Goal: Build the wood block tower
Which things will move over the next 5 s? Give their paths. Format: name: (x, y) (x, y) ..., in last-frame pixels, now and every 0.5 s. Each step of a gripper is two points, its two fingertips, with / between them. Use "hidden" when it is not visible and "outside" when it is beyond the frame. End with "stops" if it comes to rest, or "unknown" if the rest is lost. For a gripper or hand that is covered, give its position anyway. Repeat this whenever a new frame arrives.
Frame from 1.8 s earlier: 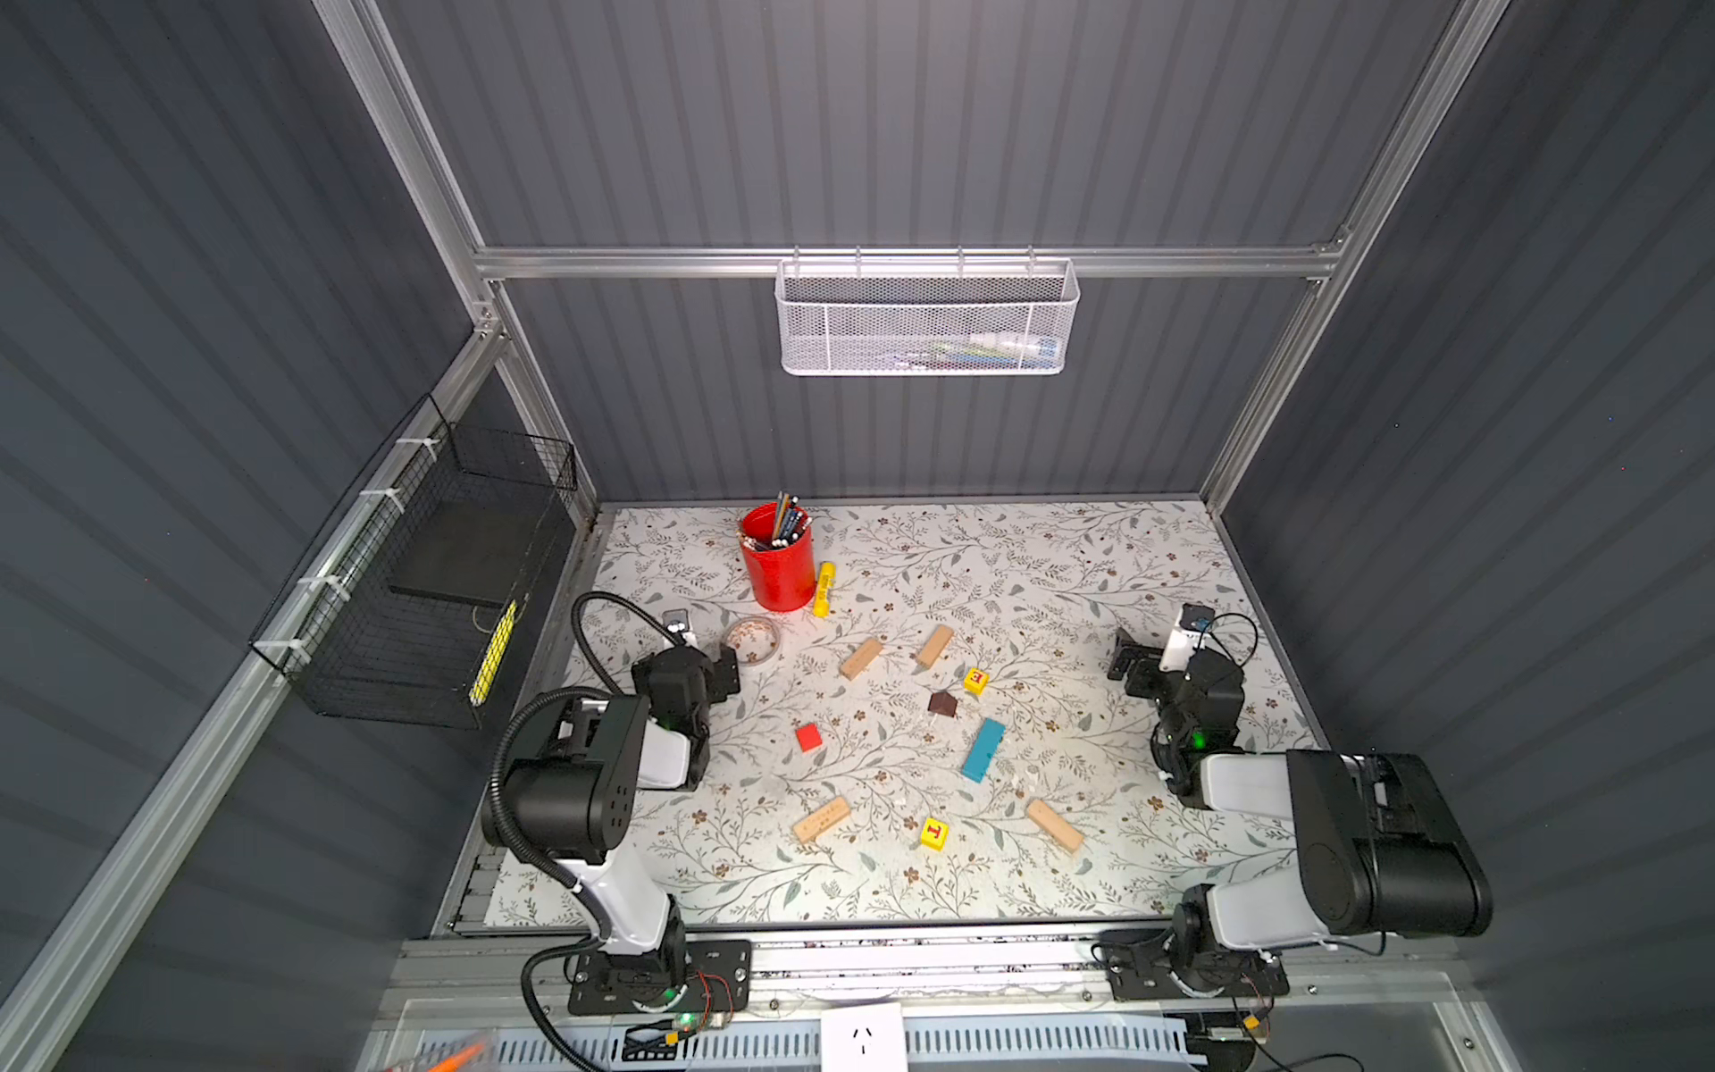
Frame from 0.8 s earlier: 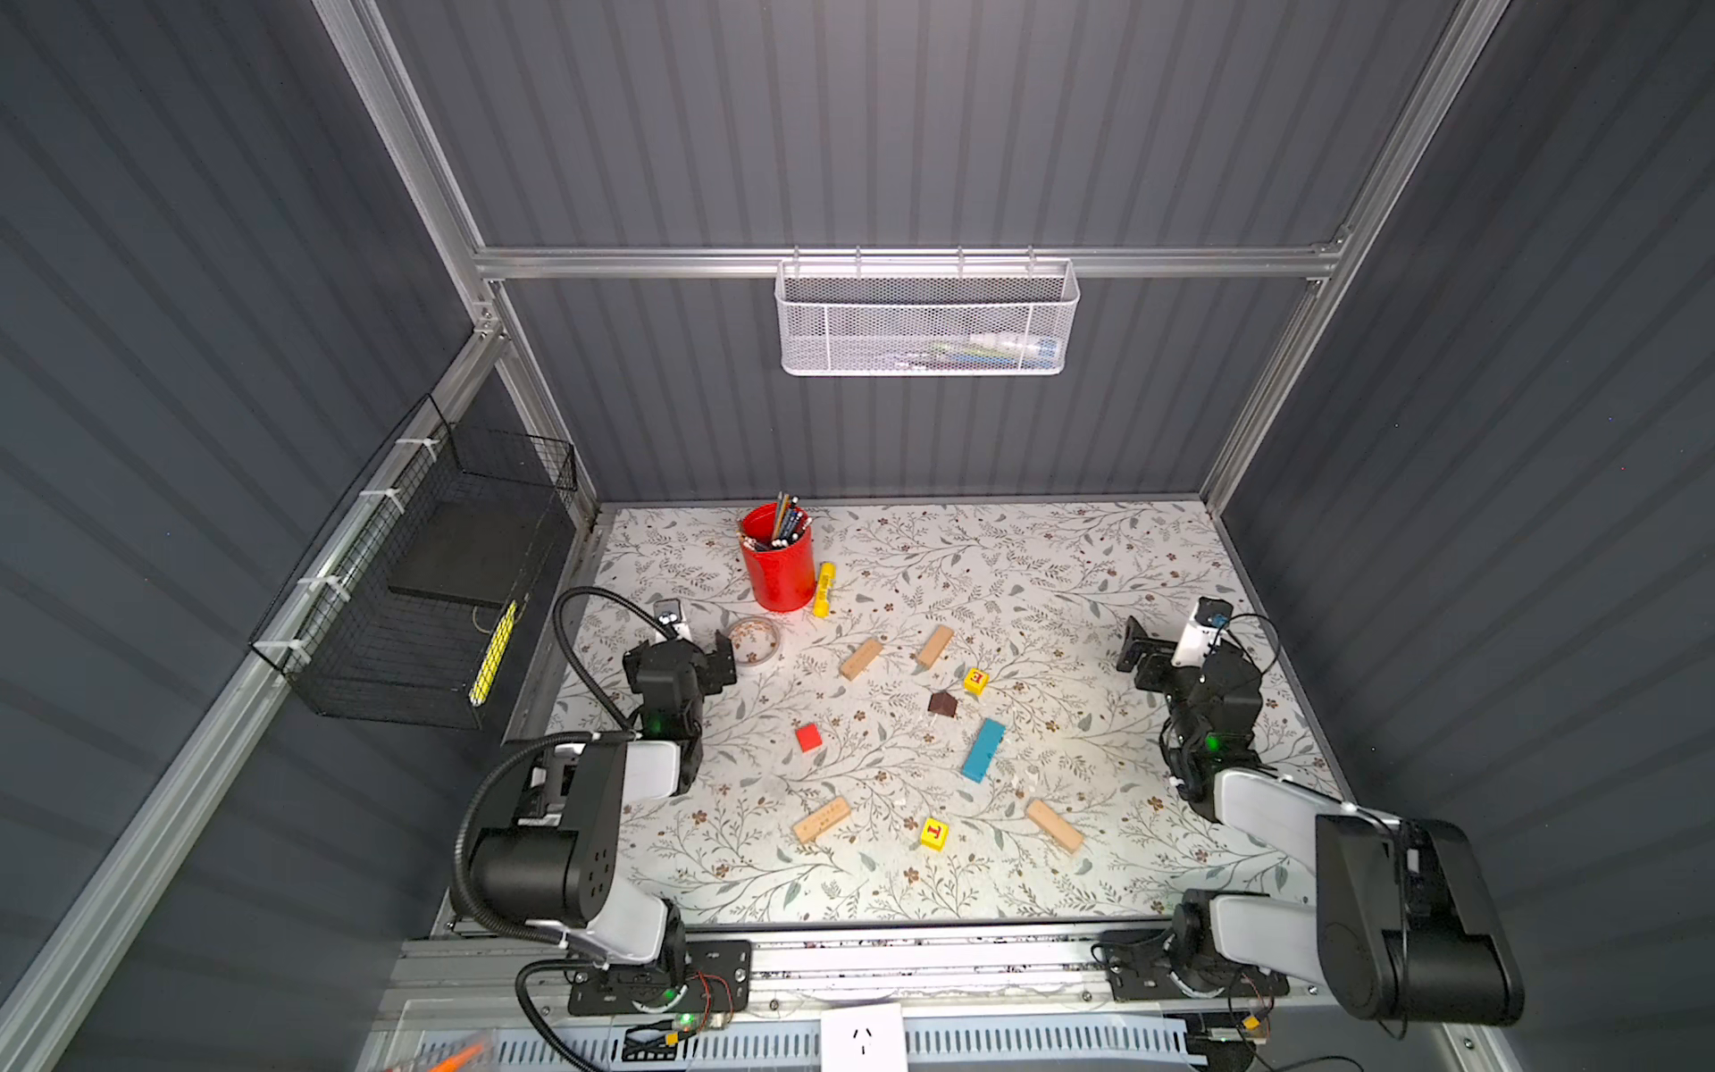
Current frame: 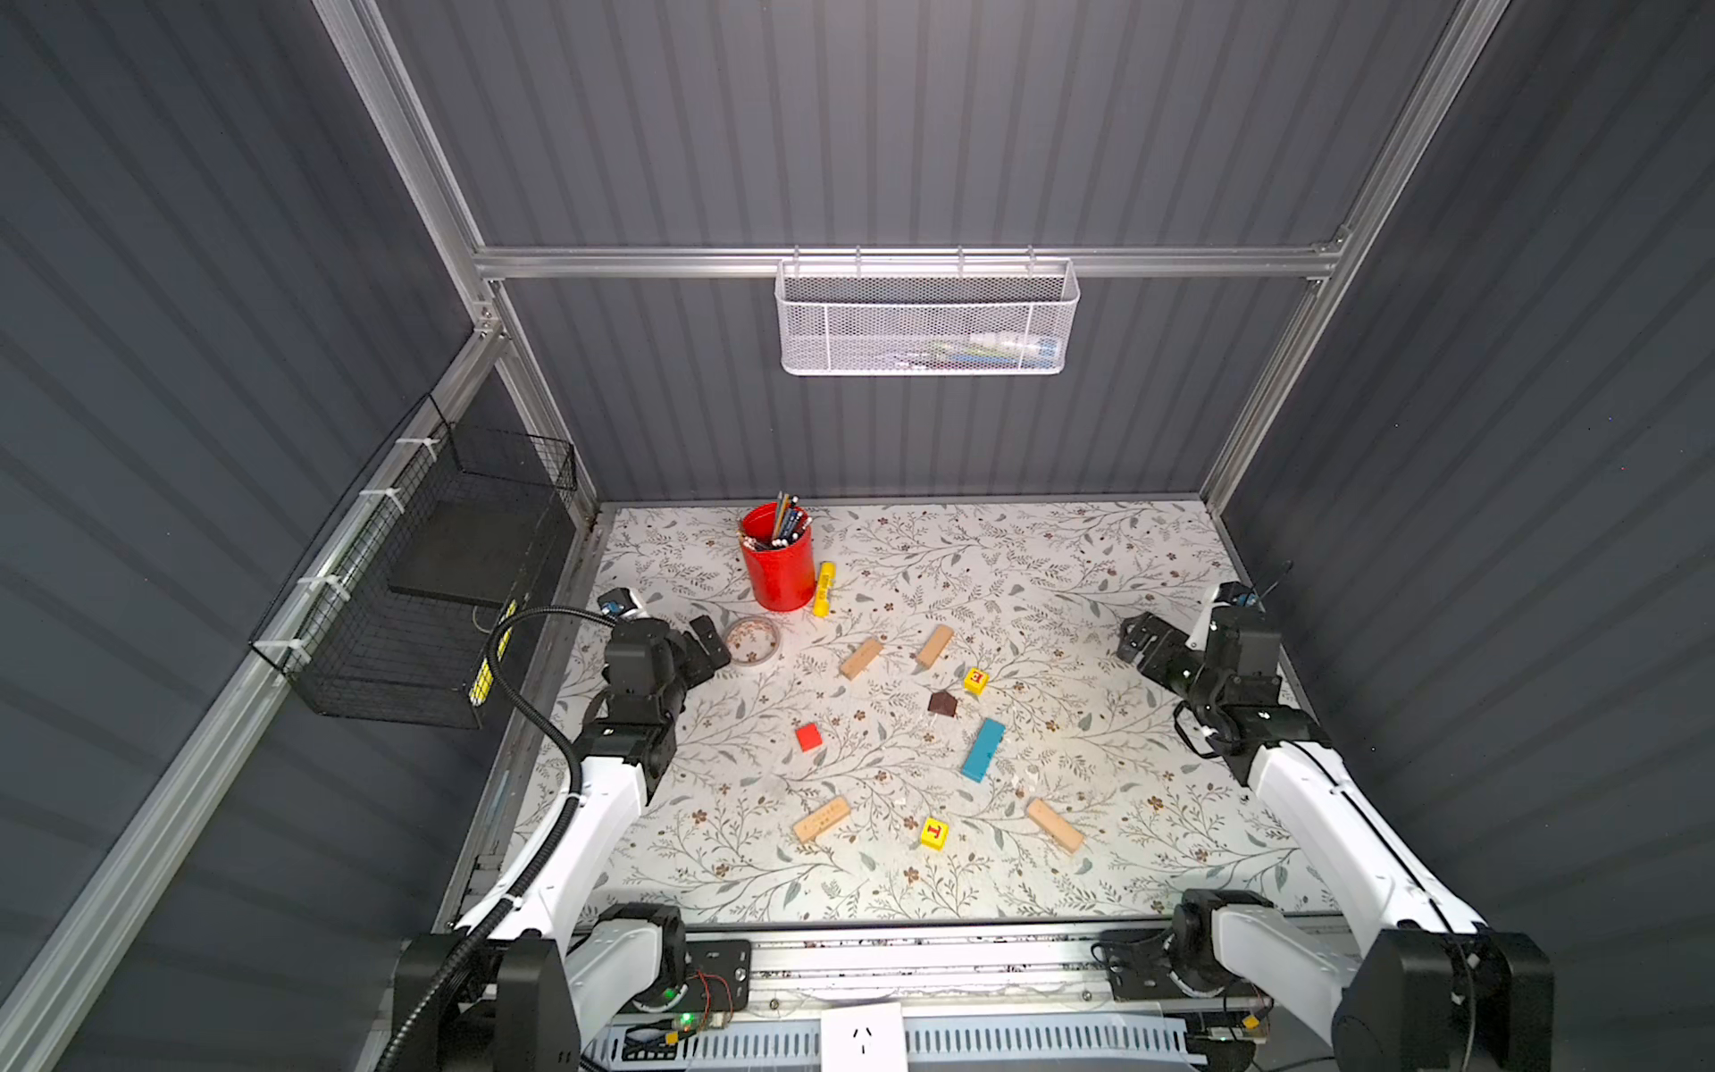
plain wooden block: (860, 657) (860, 657) (860, 657) hidden (860, 657) (866, 672) (879, 704) (876, 724) stops
robot's left gripper: (647, 653)/(707, 622) (752, 670)/(813, 658) (830, 661)/(884, 667) (843, 651)/(887, 662) (854, 650)/(884, 659) (859, 657)/(874, 660) (875, 702)/(890, 701) (864, 720)/(880, 719) (849, 724)/(881, 722) (819, 695)/(871, 692) (802, 676)/(867, 672)
robot's right gripper: (1123, 625)/(1180, 657) (1030, 678)/(1089, 698) (989, 699)/(1048, 717) (986, 690)/(1044, 708) (983, 684)/(1041, 701) (981, 687)/(1039, 703) (975, 695)/(1033, 710) (972, 700)/(1031, 715) (967, 679)/(1027, 698) (950, 647)/(1006, 665) (930, 638)/(972, 651)

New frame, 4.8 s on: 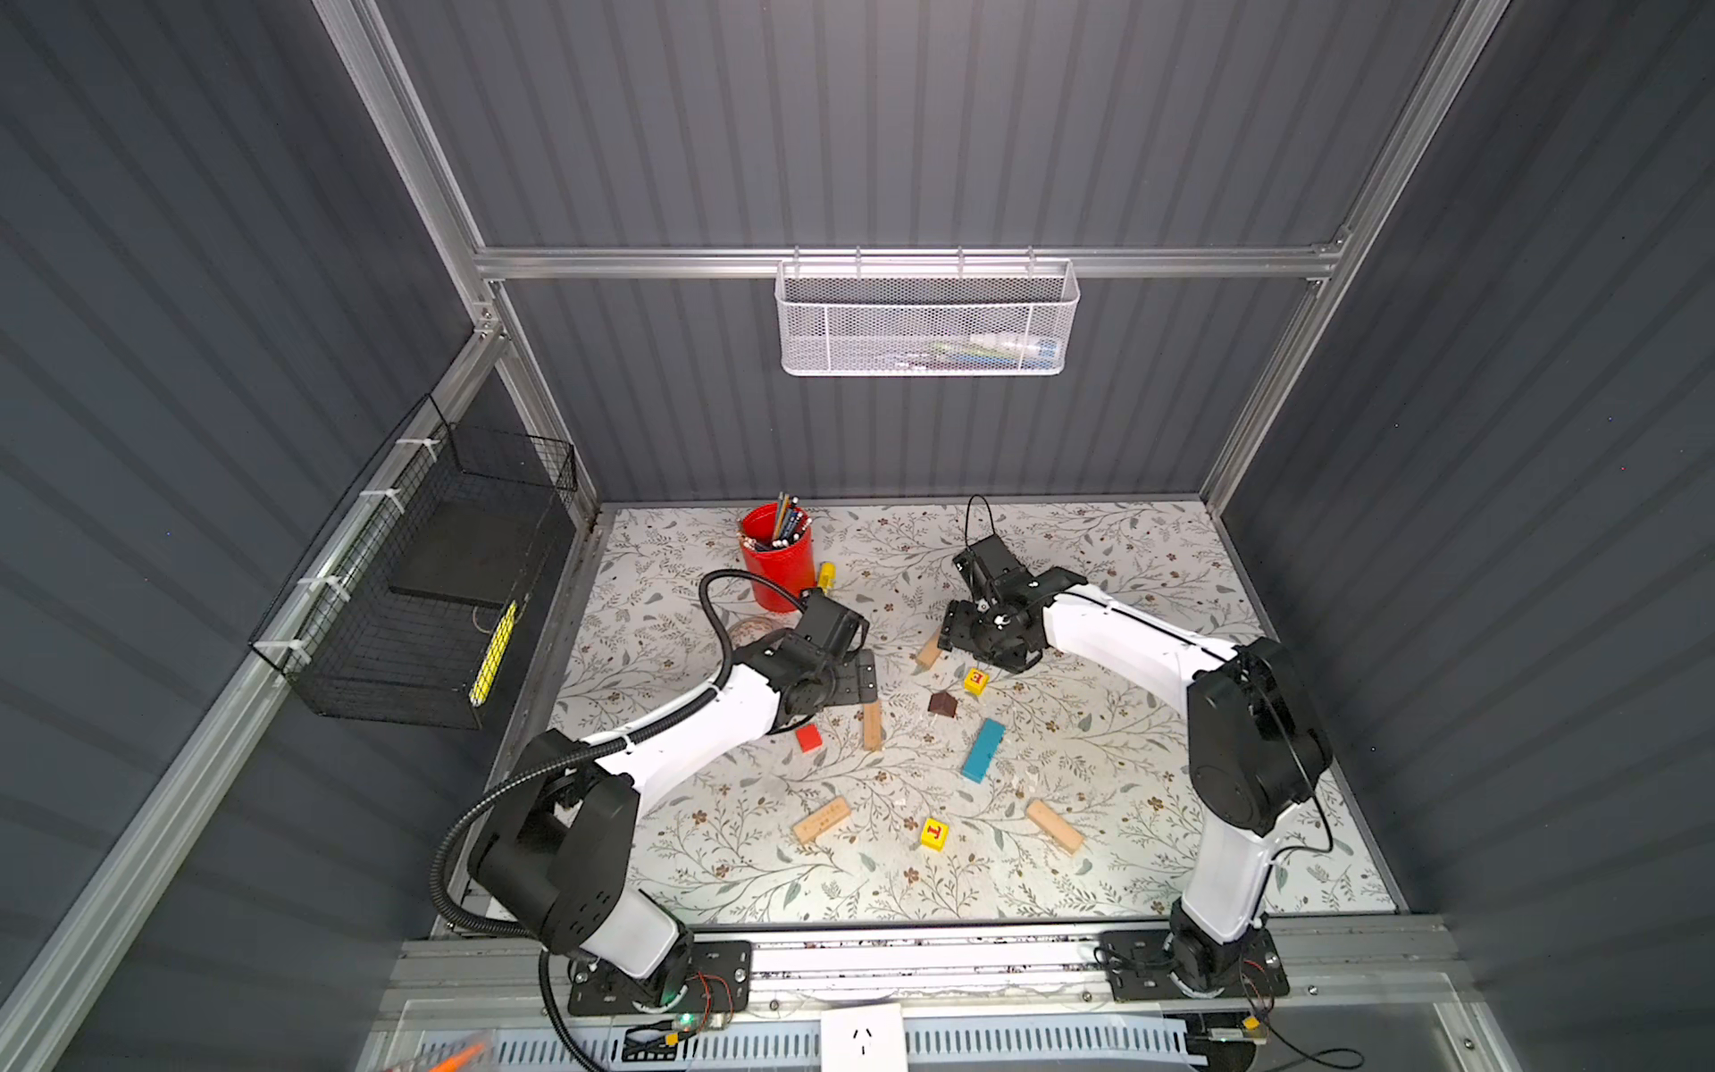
plain wooden block: (932, 646) (932, 646) (932, 646) (932, 646) (921, 666) (907, 702) (900, 716) stops
robot's left gripper: (802, 680)/(867, 675) (799, 675)/(864, 671) (795, 673)/(860, 669) (794, 673)/(859, 669) (784, 683)/(850, 676) (790, 709)/(846, 698) (796, 715)/(845, 704) (802, 715)/(843, 705) (824, 718)/(849, 711) (843, 720)/(857, 716) (852, 729)/(861, 726)
robot's right gripper: (943, 640)/(990, 655) (920, 639)/(957, 650) (921, 647)/(950, 655) (919, 649)/(937, 653) (911, 668)/(927, 669) (899, 714)/(916, 714) (888, 721)/(904, 720) (882, 725)/(909, 724) (902, 725)/(922, 728) (895, 725)/(909, 728) (892, 726)/(902, 729)

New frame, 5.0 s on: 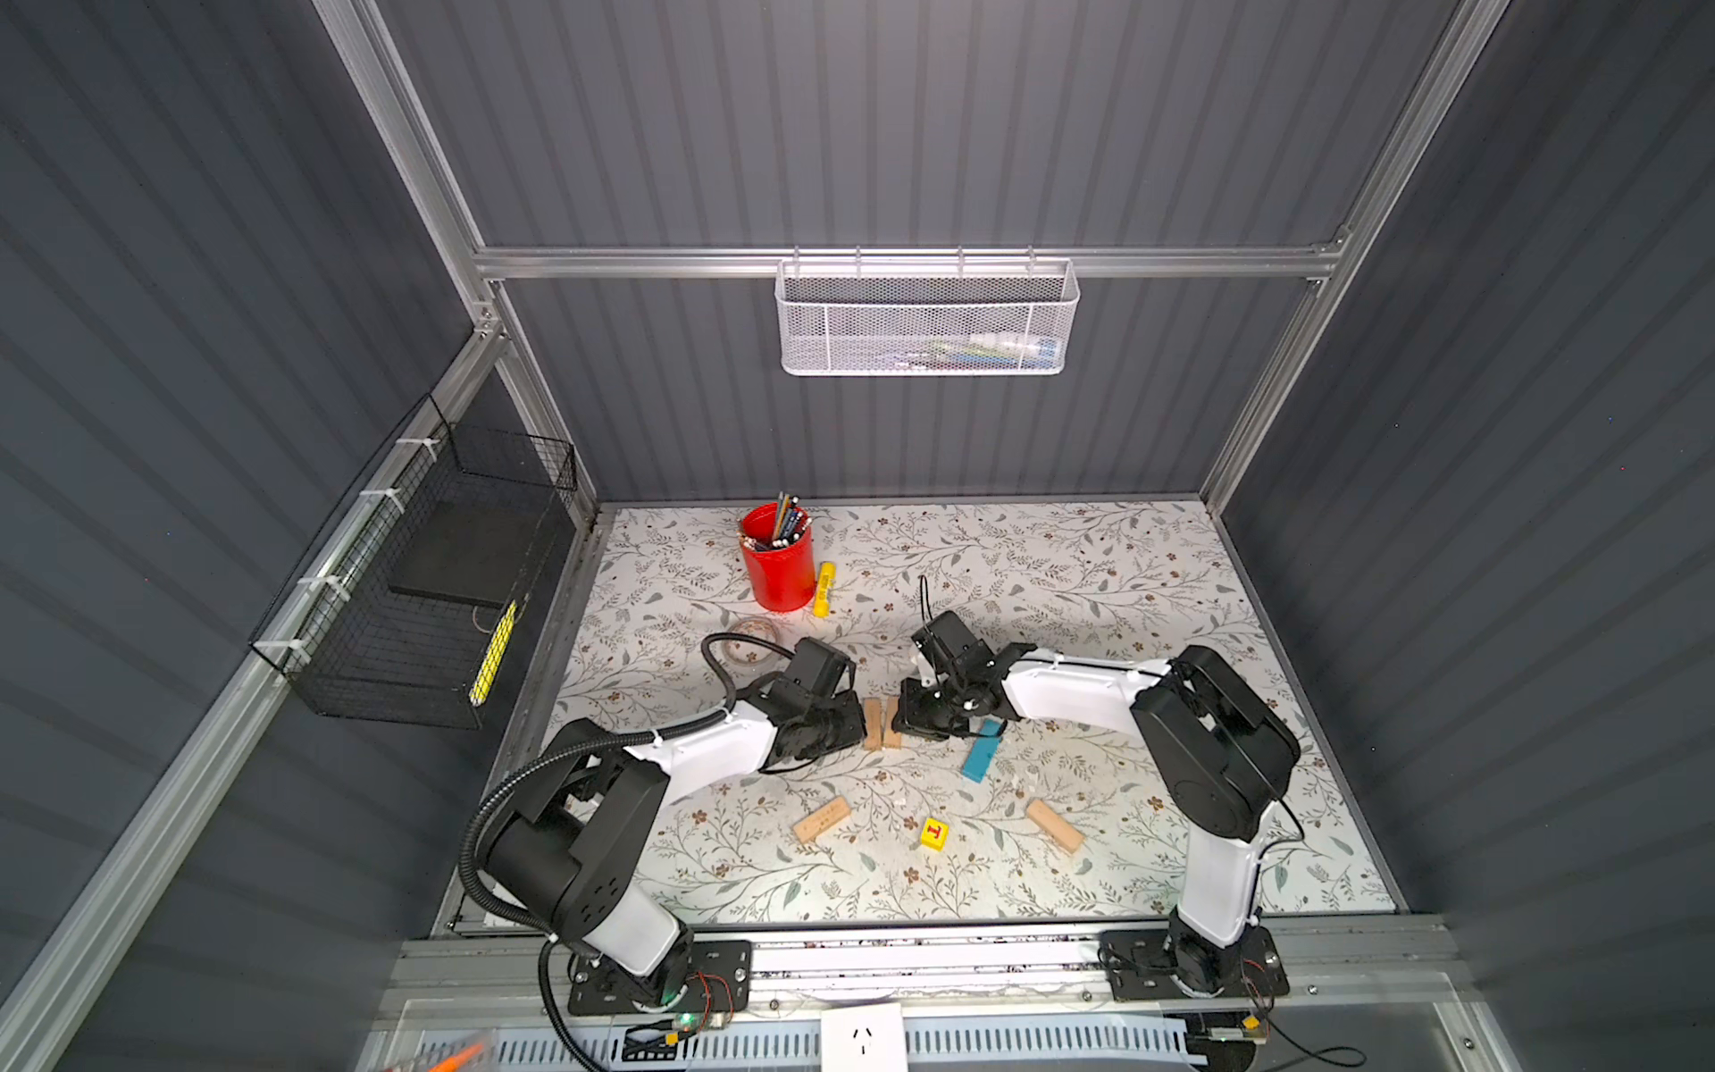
robot's left gripper: (852, 729)/(861, 726) (860, 731)/(865, 729) (865, 727)/(867, 726) (867, 722)/(869, 721) (866, 724)/(869, 723) (868, 727)/(871, 727) (858, 728)/(869, 726) (820, 750)/(852, 748) (797, 791)/(843, 792) (806, 820)/(855, 822) (813, 835)/(851, 840)
robot's right gripper: (892, 726)/(902, 729) (892, 727)/(902, 729) (891, 719)/(901, 720) (892, 723)/(901, 723) (895, 719)/(905, 719) (894, 717)/(902, 717) (896, 707)/(912, 707) (905, 738)/(938, 734) (902, 762)/(943, 756) (906, 758)/(957, 752) (910, 758)/(965, 751)

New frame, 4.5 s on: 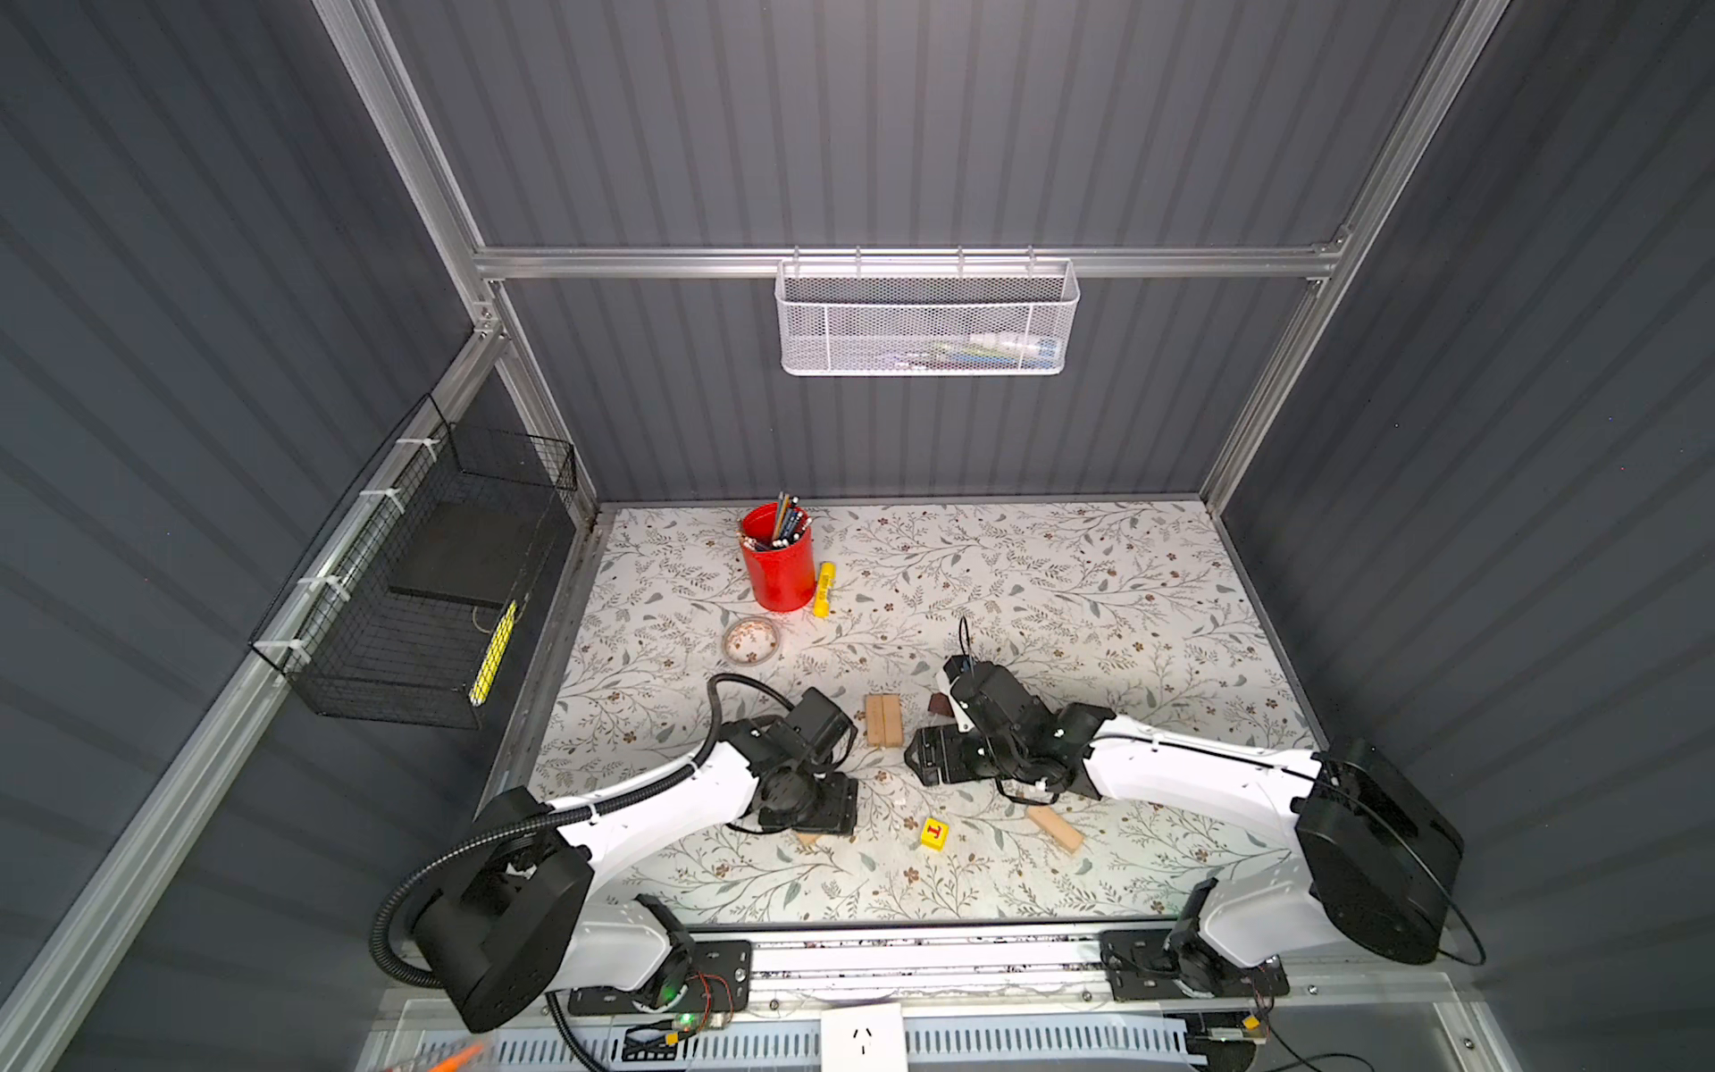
plain wooden block: (820, 823) (823, 827) (827, 832) (836, 812) (861, 745) (874, 723) stops
robot's left gripper: (806, 820)/(855, 822) (813, 835)/(851, 840) (823, 829)/(840, 830) (834, 800)/(850, 801) (859, 734)/(875, 733) (870, 716)/(886, 715) stops
robot's right gripper: (906, 758)/(957, 752) (910, 758)/(965, 751) (910, 751)/(968, 744) (914, 737)/(971, 735) (919, 724)/(975, 730) stops

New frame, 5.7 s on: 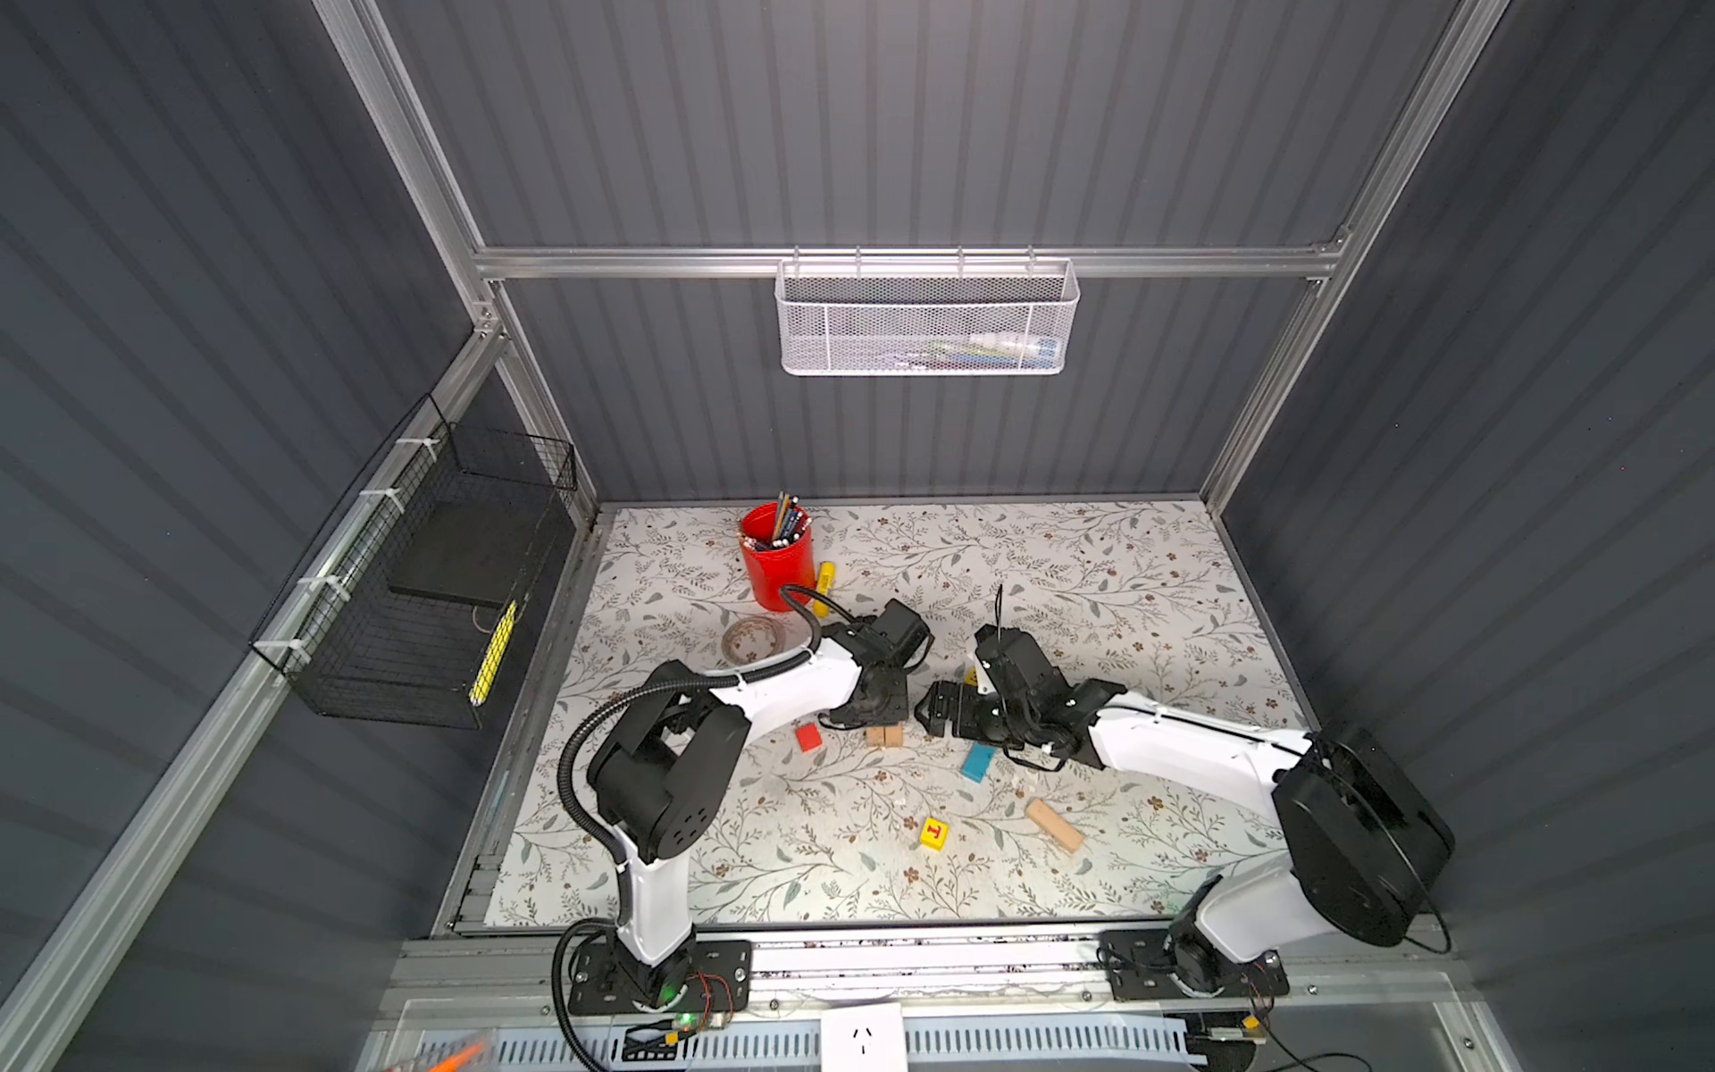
plain wooden block: (1056, 825) (1056, 825) (1056, 825) (1056, 825) (1056, 825) (1048, 829) (1036, 833) (1034, 833) (1034, 833) (1034, 830) (1013, 795)
robot's left gripper: (867, 713)/(885, 713) (865, 713)/(887, 712) (861, 699)/(892, 696) (878, 723)/(926, 728) (873, 734)/(937, 745) (864, 729)/(932, 741) (853, 726)/(921, 736) (844, 724)/(913, 734) (842, 724)/(912, 734) (842, 724)/(912, 732) (836, 715)/(900, 716)
robot's right gripper: (916, 712)/(972, 723) (918, 713)/(973, 723) (935, 719)/(993, 726) (986, 755)/(1051, 761) (1017, 798)/(1085, 811) (1010, 826)/(1075, 837) (1007, 827)/(1058, 829) (1025, 827)/(1061, 832) (1023, 825)/(1054, 833) (1028, 828)/(1048, 833) (1004, 786)/(1023, 789)

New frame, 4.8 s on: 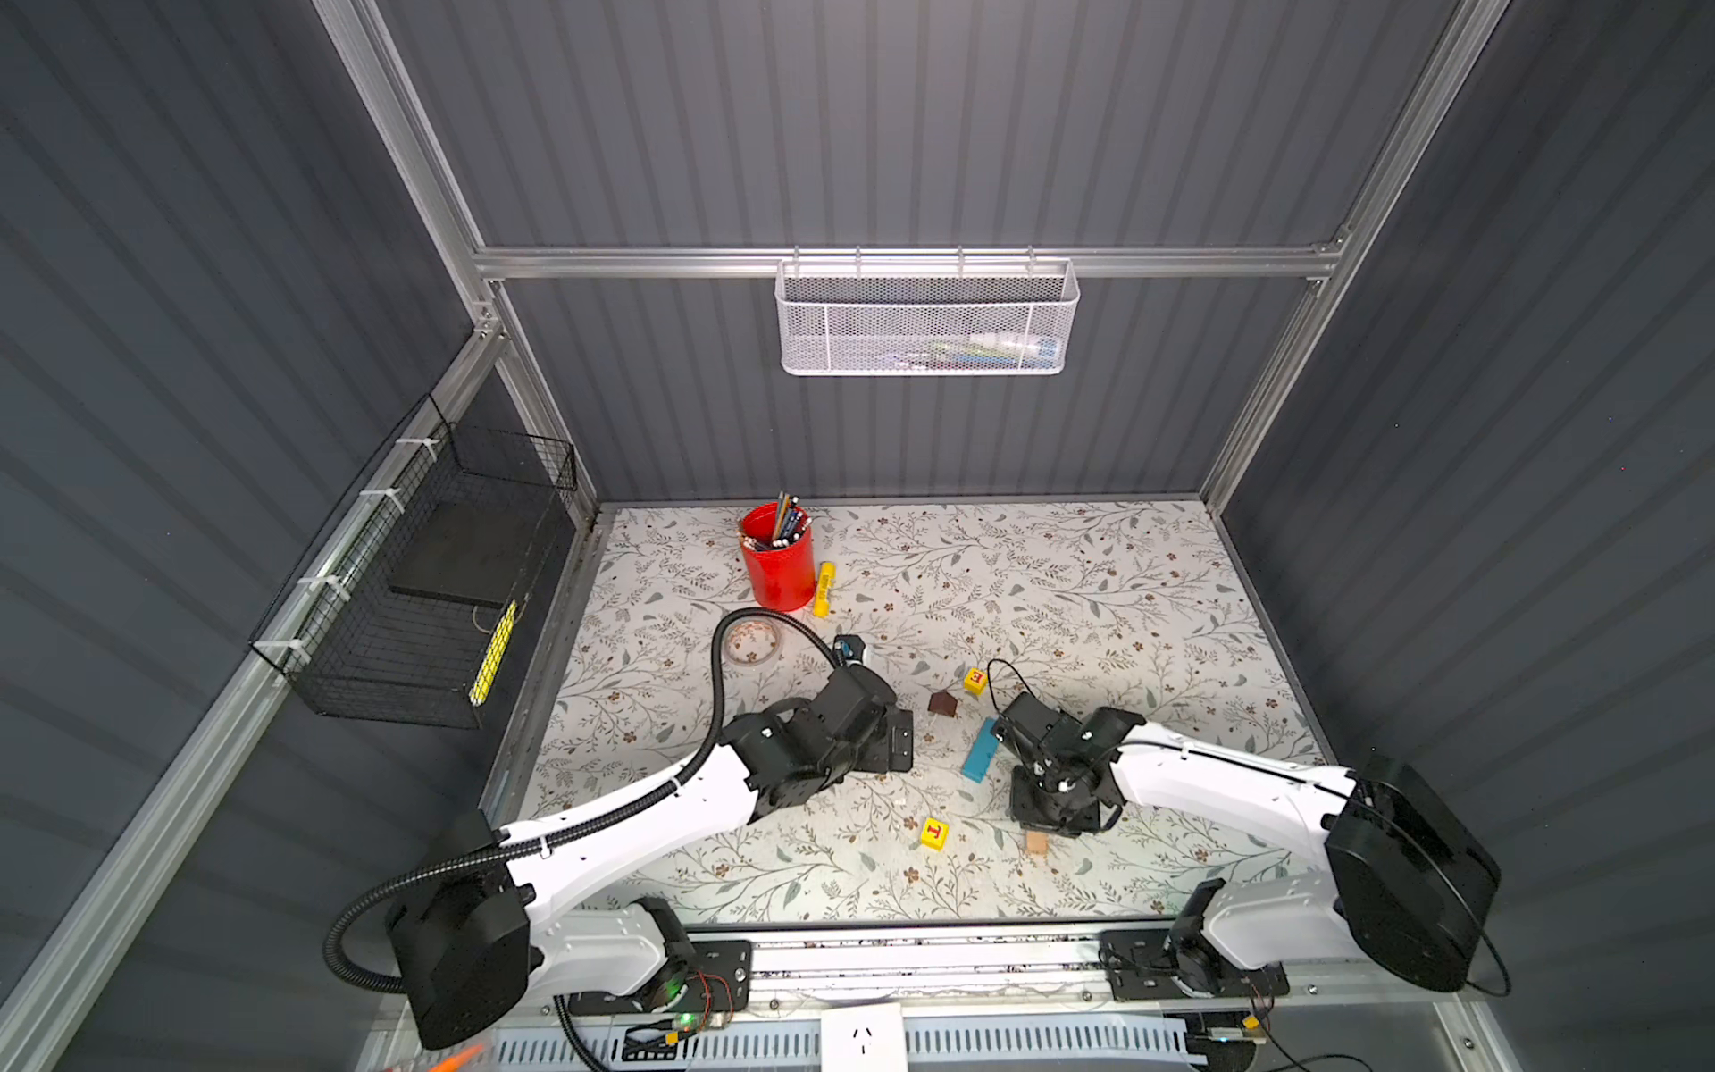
plain wooden block: (1034, 825) (979, 756) (922, 725) (902, 720) stops
robot's left gripper: (841, 723)/(910, 728) (828, 708)/(880, 704) (819, 712)/(863, 703) (804, 714)/(846, 702) (801, 720)/(843, 708) (800, 721)/(842, 709) (801, 722)/(843, 710) (810, 721)/(849, 709) (832, 724)/(862, 715) (844, 726)/(867, 719) (855, 726)/(873, 720)
robot's right gripper: (1026, 819)/(1045, 822) (964, 749)/(982, 751) (903, 722)/(920, 722) stops

